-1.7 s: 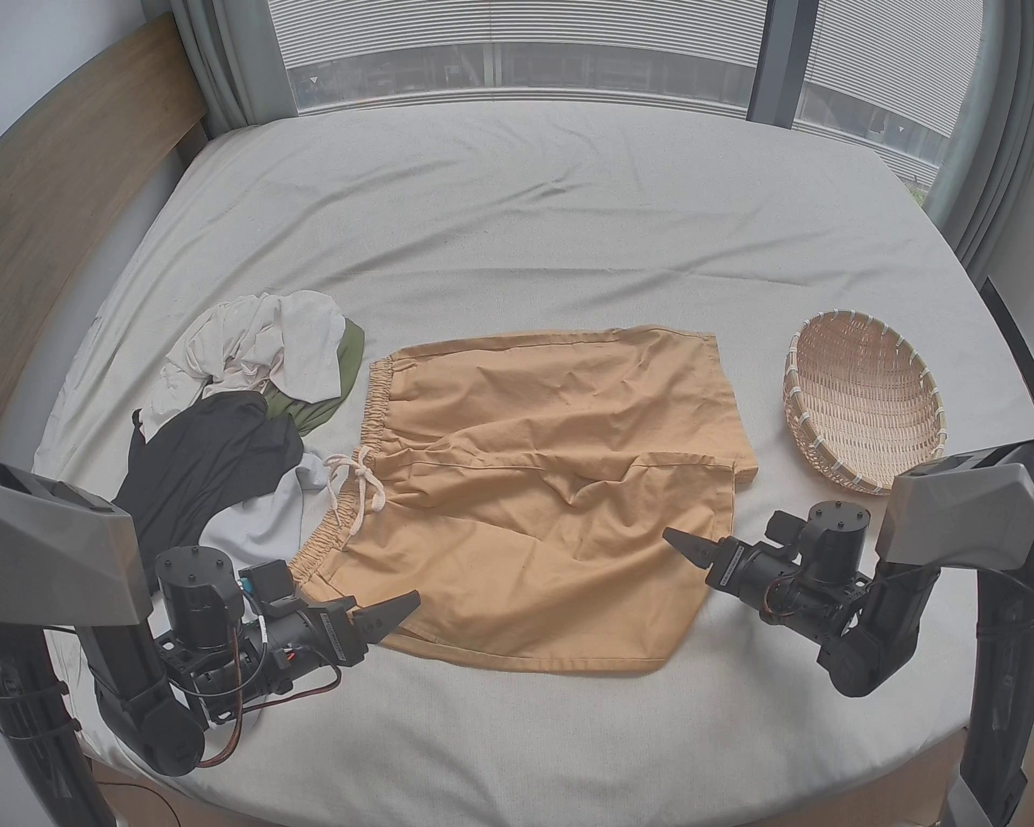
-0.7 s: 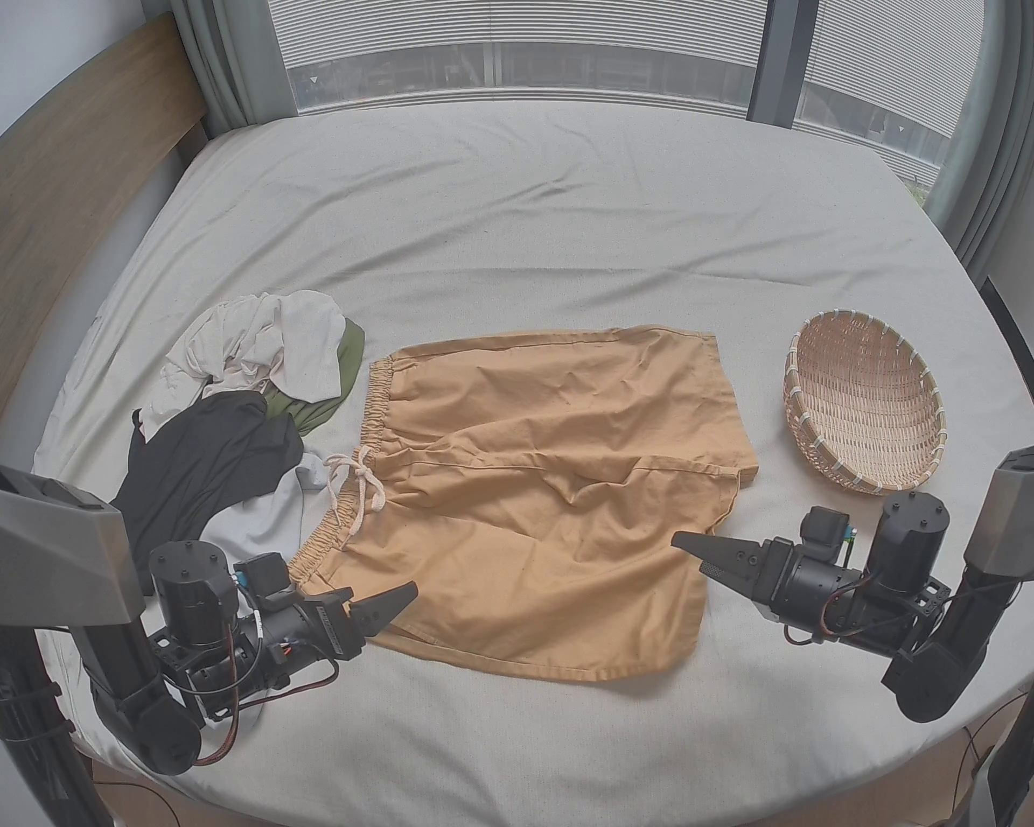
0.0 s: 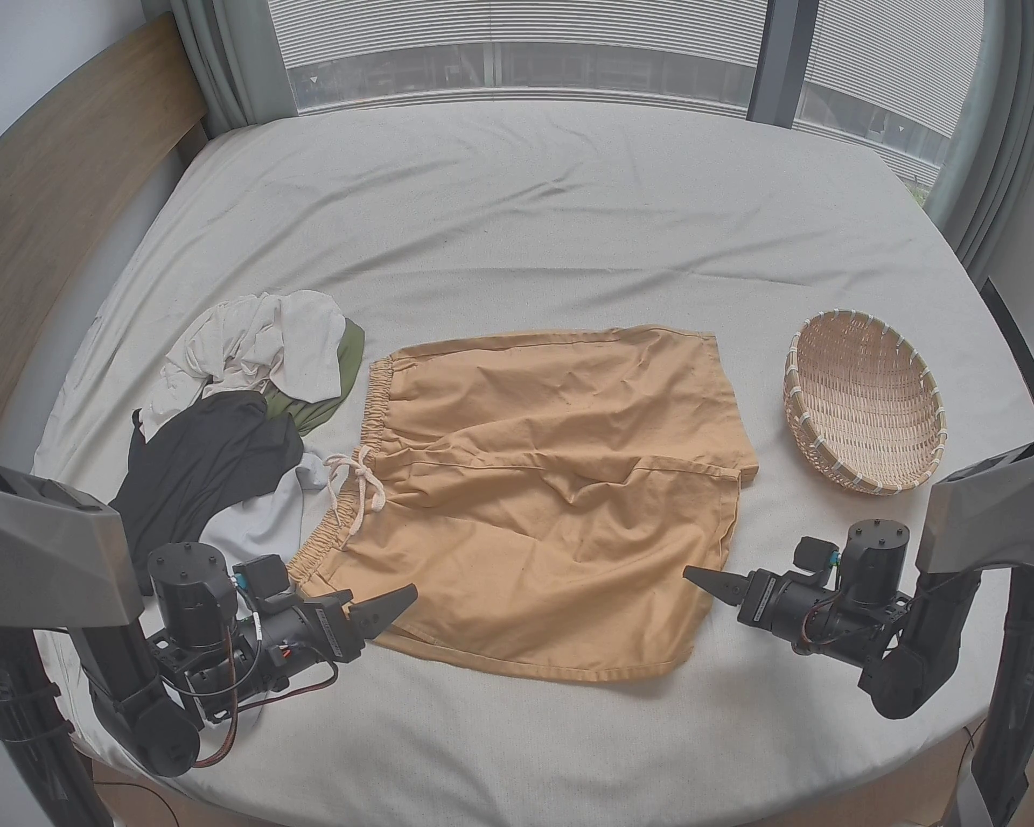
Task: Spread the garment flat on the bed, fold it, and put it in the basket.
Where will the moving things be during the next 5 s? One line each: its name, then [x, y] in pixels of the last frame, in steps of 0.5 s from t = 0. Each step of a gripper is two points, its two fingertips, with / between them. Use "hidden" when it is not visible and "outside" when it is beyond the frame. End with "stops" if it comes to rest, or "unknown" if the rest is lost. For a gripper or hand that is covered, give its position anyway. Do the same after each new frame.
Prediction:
tan drawstring shorts: [541, 499] [541, 499] [542, 499] [543, 500] [543, 501] [544, 500] [546, 499] [553, 498] stops
robot's left gripper: [351, 592]/[413, 590] [351, 595]/[413, 593] [350, 594]/[411, 592] [350, 594]/[412, 592] [351, 595]/[413, 594] [352, 595]/[414, 594] [352, 598]/[415, 597] [350, 605]/[413, 603] [342, 605]/[405, 600] [308, 596]/[366, 583] [316, 591]/[373, 577]
robot's right gripper: [688, 567]/[731, 582] [655, 599]/[701, 609] [641, 634]/[689, 640] [667, 631]/[712, 636] [711, 602]/[752, 611] [697, 563]/[741, 575] [712, 564]/[714, 565] [748, 558]/[751, 559] [766, 549]/[768, 550] [753, 544]/[796, 562] [743, 561]/[788, 575]

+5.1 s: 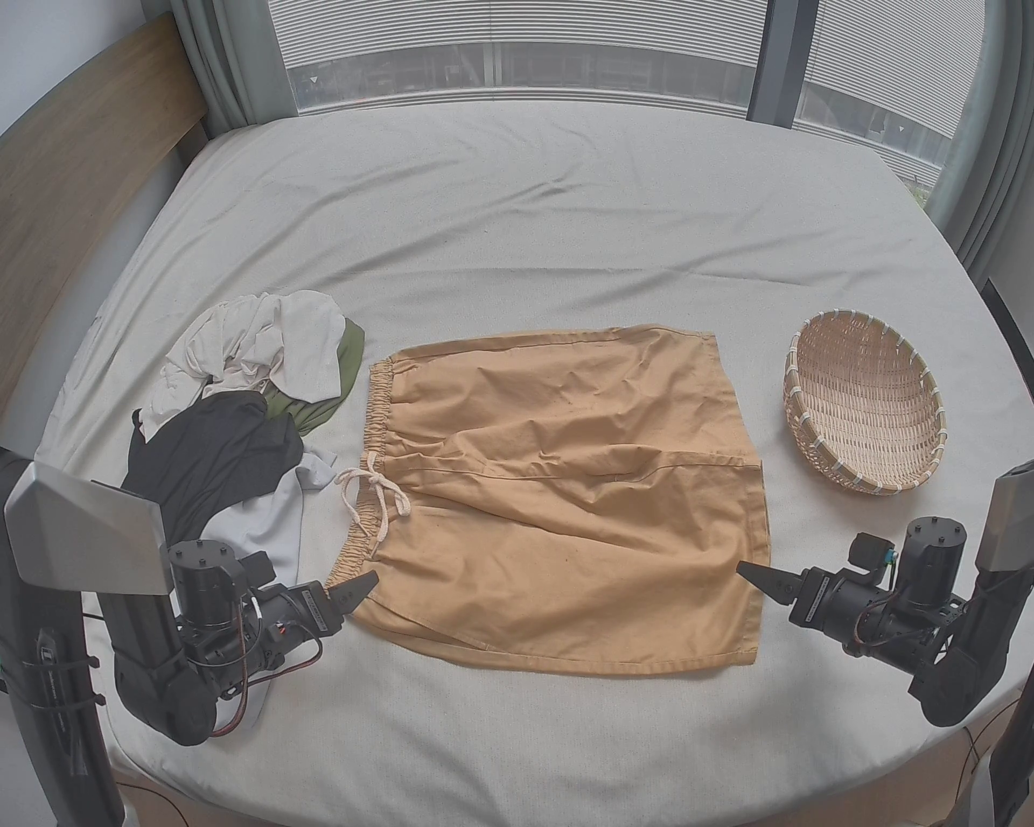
tan drawstring shorts: [559, 498] [559, 498] [559, 499] [559, 499] [559, 499] [559, 499] [559, 500] [561, 506] [560, 518] [558, 530] [557, 540]
robot's left gripper: [318, 588]/[374, 575] [347, 583]/[352, 582] [344, 591]/[349, 590] [340, 586]/[345, 585] [340, 586]/[345, 585] [342, 591]/[347, 589] [341, 589]/[346, 588] [348, 601]/[352, 600] [315, 629]/[320, 629] [317, 660]/[322, 660] [318, 663]/[323, 664]
robot's right gripper: [743, 561]/[788, 574] [736, 597]/[783, 606] [717, 641]/[766, 649] [735, 635]/[763, 642] [753, 641]/[755, 641] [728, 651]/[777, 657] [744, 654]/[747, 654] [755, 649]/[758, 649] [767, 683]/[770, 683] [773, 702]/[776, 702] [774, 698]/[778, 698]

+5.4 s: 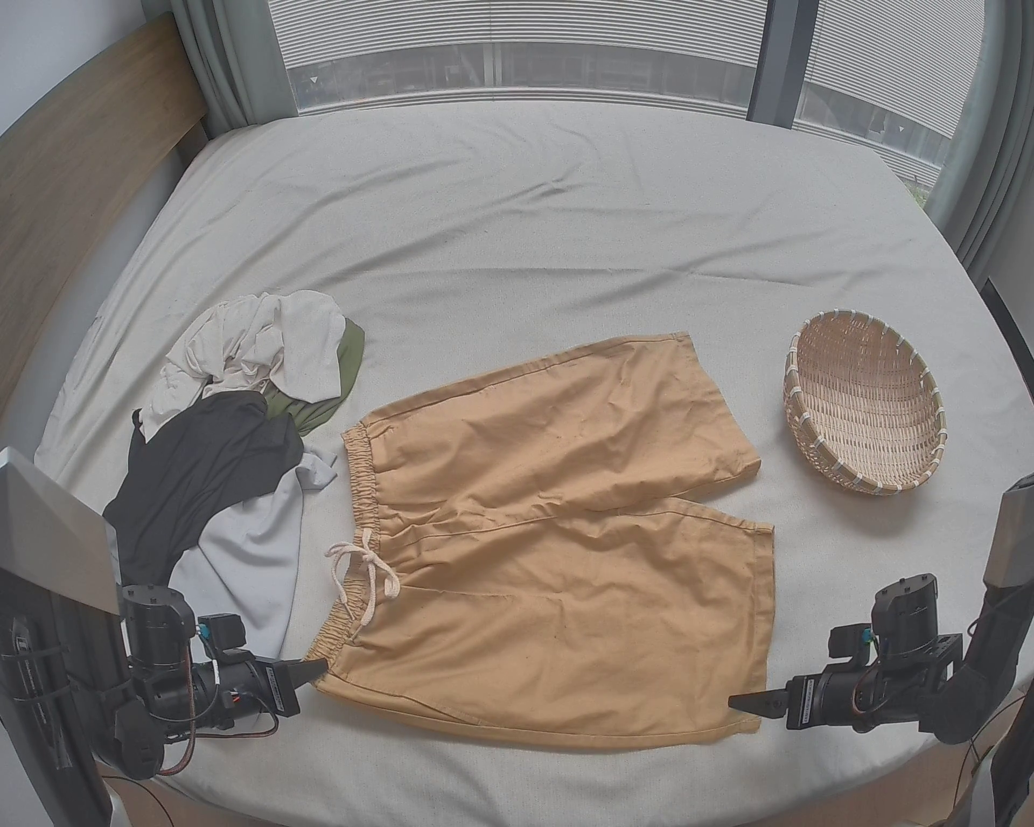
tan drawstring shorts: [554, 544] [554, 544] [556, 546] [554, 546] [554, 546] [555, 551] [557, 566] [555, 544] [556, 487] [548, 465] [545, 459]
robot's left gripper: [320, 664]/[325, 664] [322, 664]/[327, 665] [322, 664]/[326, 664] [321, 663]/[326, 664] [321, 663]/[325, 664] [326, 663]/[330, 664] [322, 710]/[326, 711] [313, 631]/[317, 632] [297, 532]/[301, 532] [294, 491]/[297, 489] [290, 491]/[297, 487]
robot's right gripper: [731, 700]/[785, 693] [715, 704]/[772, 694] [737, 706]/[741, 705] [712, 721]/[768, 711] [735, 723]/[739, 723] [752, 726]/[756, 725] [763, 736]/[766, 735] [771, 597]/[774, 597] [788, 442]/[791, 443] [775, 368]/[777, 369] [744, 334]/[746, 336]

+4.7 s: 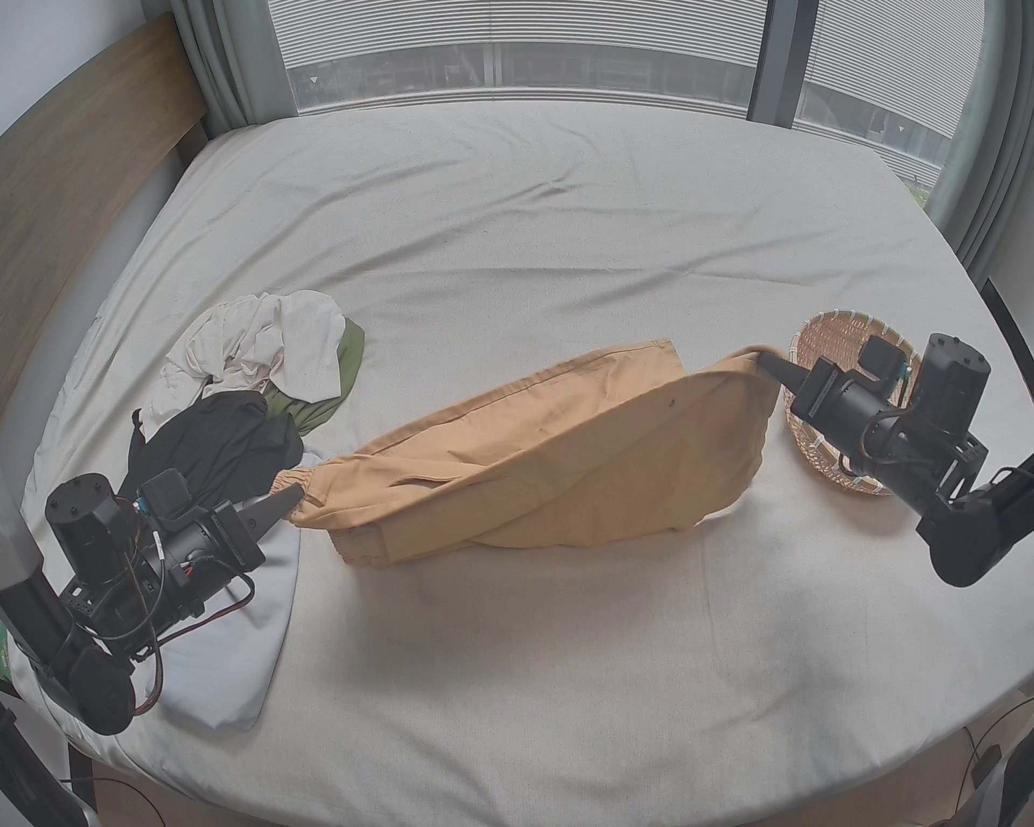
tan drawstring shorts: [545, 460] [545, 459] [544, 458] [543, 457] [543, 458] [542, 460] [540, 460] [540, 460] [540, 460] [547, 472] [560, 492]
robot's left gripper: [293, 490]/[296, 489] [299, 480]/[303, 478] [307, 494]/[310, 492] [307, 488]/[310, 486] [297, 479]/[300, 476] [274, 482]/[312, 444] [304, 478]/[346, 442] [358, 507]/[409, 486] [356, 520]/[410, 504] [352, 520]/[406, 503] [347, 536]/[403, 519]
robot's right gripper: [762, 349]/[764, 351] [745, 342]/[747, 343] [763, 370]/[766, 372] [746, 330]/[749, 332] [712, 330]/[714, 331] [684, 304]/[727, 332] [674, 404]/[722, 428] [693, 487]/[740, 512] [676, 459]/[717, 490] [679, 450]/[690, 465] [695, 477]/[697, 479]

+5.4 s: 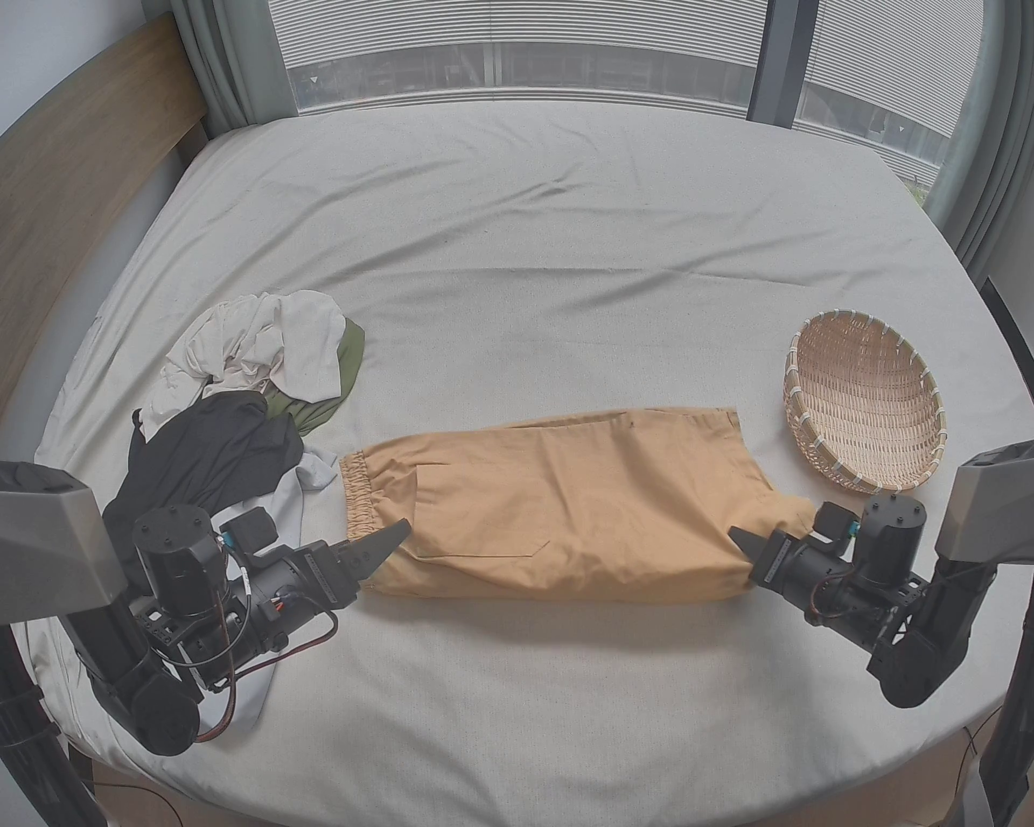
tan drawstring shorts: [570, 507] [604, 536] [611, 546] [611, 548] [576, 554] [541, 560] [523, 565] [569, 565] [616, 565] [627, 578] [630, 581]
robot's left gripper: [349, 543]/[405, 526] [360, 568]/[417, 552] [383, 571]/[438, 555] [421, 556]/[471, 535] [411, 555]/[418, 552] [336, 555]/[342, 552] [335, 536]/[341, 532] [464, 511]/[473, 509] [599, 522]/[608, 521] [639, 550]/[649, 550] [615, 551]/[684, 545]
robot's right gripper: [740, 532]/[743, 533] [775, 566]/[807, 572] [807, 555]/[853, 569] [837, 533]/[880, 550] [814, 541]/[859, 554] [771, 554]/[818, 560] [744, 558]/[792, 561] [733, 553]/[782, 557] [748, 538]/[795, 548] [753, 534]/[801, 546] [757, 551]/[805, 563]

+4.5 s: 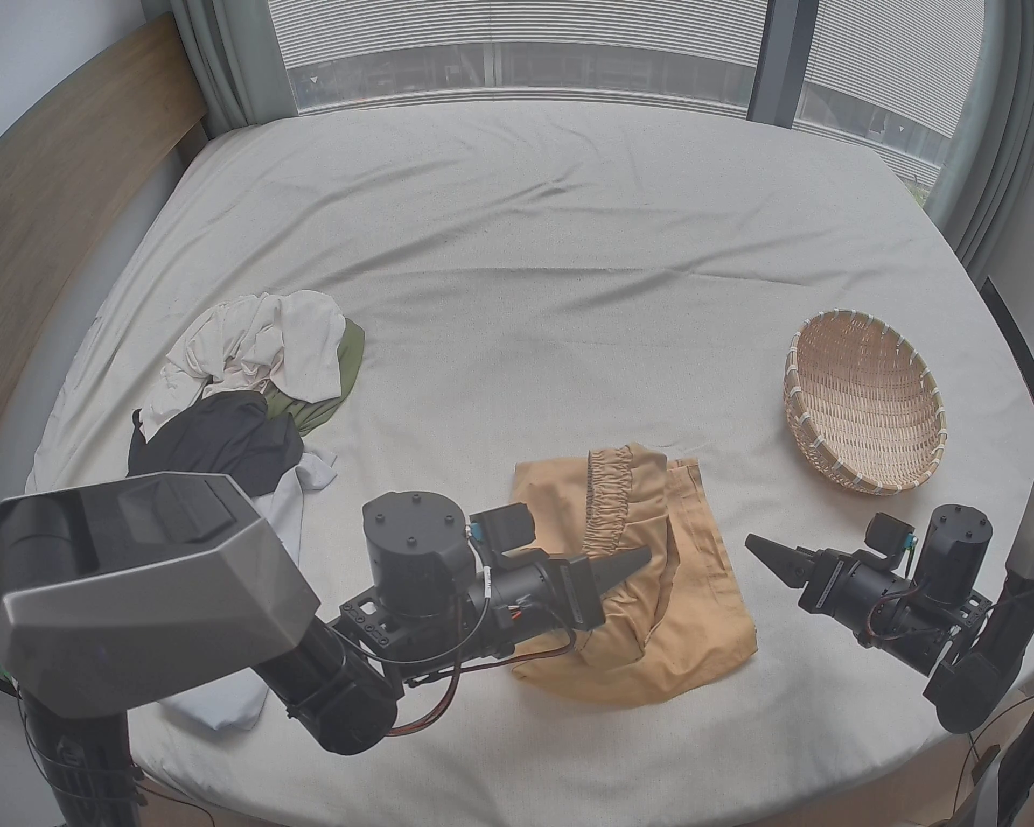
tan drawstring shorts: [627, 578] [630, 581] [632, 581] [631, 581] [626, 580] [626, 567] [637, 521] [657, 444] [743, 366] [820, 332] [873, 292]
robot's left gripper: [639, 550]/[649, 550] [615, 551]/[684, 545] [536, 584]/[607, 584] [405, 593]/[472, 605] [382, 600]/[451, 608] [387, 607]/[456, 616] [381, 584]/[454, 603] [375, 573]/[450, 593] [374, 578]/[449, 599] stops
robot's right gripper: [753, 534]/[801, 546] [757, 551]/[805, 563] [747, 602]/[795, 615] [691, 630]/[740, 647] [659, 603]/[701, 619] [683, 571]/[692, 574] [674, 507]/[683, 506] [686, 406]/[695, 406] [774, 309]/[783, 313] [863, 283]/[871, 288] [930, 239]/[938, 246]

